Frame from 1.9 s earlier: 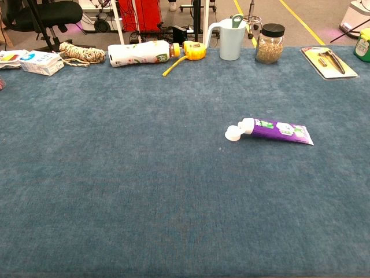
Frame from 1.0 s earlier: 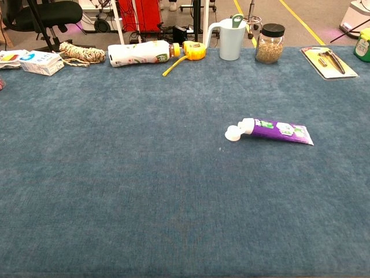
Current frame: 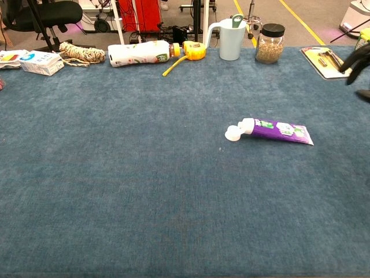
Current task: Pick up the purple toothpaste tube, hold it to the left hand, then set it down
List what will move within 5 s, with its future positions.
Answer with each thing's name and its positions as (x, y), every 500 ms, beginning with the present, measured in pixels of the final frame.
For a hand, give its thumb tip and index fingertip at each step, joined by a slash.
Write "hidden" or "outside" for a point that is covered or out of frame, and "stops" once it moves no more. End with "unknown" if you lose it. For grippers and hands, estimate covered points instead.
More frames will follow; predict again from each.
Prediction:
purple toothpaste tube: (272, 130) (272, 130) (272, 130) (272, 130) (272, 130) (271, 130) (269, 131) (268, 132) (270, 130) (267, 115) (250, 103)
right robot hand: (357, 93)/(341, 71) (301, 108)/(293, 92) (288, 120)/(283, 103) (280, 129)/(276, 111) (278, 134)/(273, 115) (275, 137)/(271, 119) (270, 137)/(271, 122) (266, 137)/(269, 122) (263, 132)/(268, 115) (260, 116)/(266, 99) (245, 104)/(250, 83)

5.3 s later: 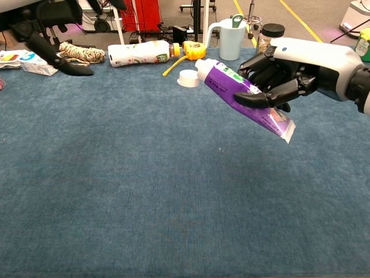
purple toothpaste tube: (240, 96) (226, 93) (222, 94) (219, 98) (221, 106) (222, 113) (226, 116) (231, 110) (226, 92) (215, 84) (211, 87)
left robot hand: (91, 73)/(124, 8) (147, 79)/(170, 10) (162, 84)/(184, 16) (170, 78)/(183, 11) (171, 67)/(174, 1) (175, 69)/(193, 2) (174, 64)/(193, 5) (171, 19)/(183, 21) (176, 0)/(212, 24) (190, 0)/(230, 22) (203, 0)/(236, 27)
right robot hand: (235, 96)/(241, 74) (220, 93)/(227, 72) (216, 94)/(224, 71) (212, 99)/(220, 74) (212, 108)/(219, 80) (210, 115)/(217, 86) (213, 118)/(219, 89) (220, 112)/(227, 86) (215, 94)/(224, 68) (203, 87)/(213, 59) (199, 90)/(208, 61)

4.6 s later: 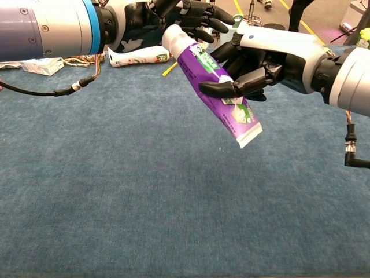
purple toothpaste tube: (212, 83) (211, 88) (211, 92) (212, 91) (215, 92) (218, 90) (224, 91) (236, 95) (264, 111) (275, 134) (266, 138)
left robot hand: (194, 0)/(233, 22) (206, 0)/(237, 28) (217, 0)/(240, 34) (223, 0)/(240, 34) (228, 0)/(241, 35) (223, 0)/(240, 33) (191, 0)/(224, 13) (171, 0)/(207, 5) (124, 0)/(160, 0) (81, 0)/(116, 0) (61, 0)/(97, 4)
right robot hand: (201, 86)/(210, 57) (199, 90)/(208, 62) (197, 94)/(205, 65) (198, 93)/(205, 64) (199, 92)/(206, 64) (201, 88)/(209, 62) (208, 88)/(215, 64) (220, 93)/(227, 70) (249, 108)/(254, 87) (261, 133)/(265, 112) (267, 128)/(253, 100)

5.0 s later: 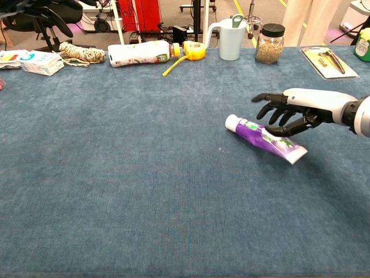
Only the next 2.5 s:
purple toothpaste tube: (266, 138) (257, 144) stops
left robot hand: (61, 0)/(97, 4) (49, 0)/(86, 10) outside outside outside outside
right robot hand: (267, 128)/(253, 100) (274, 106)/(266, 97) (342, 68)/(343, 63) outside outside outside

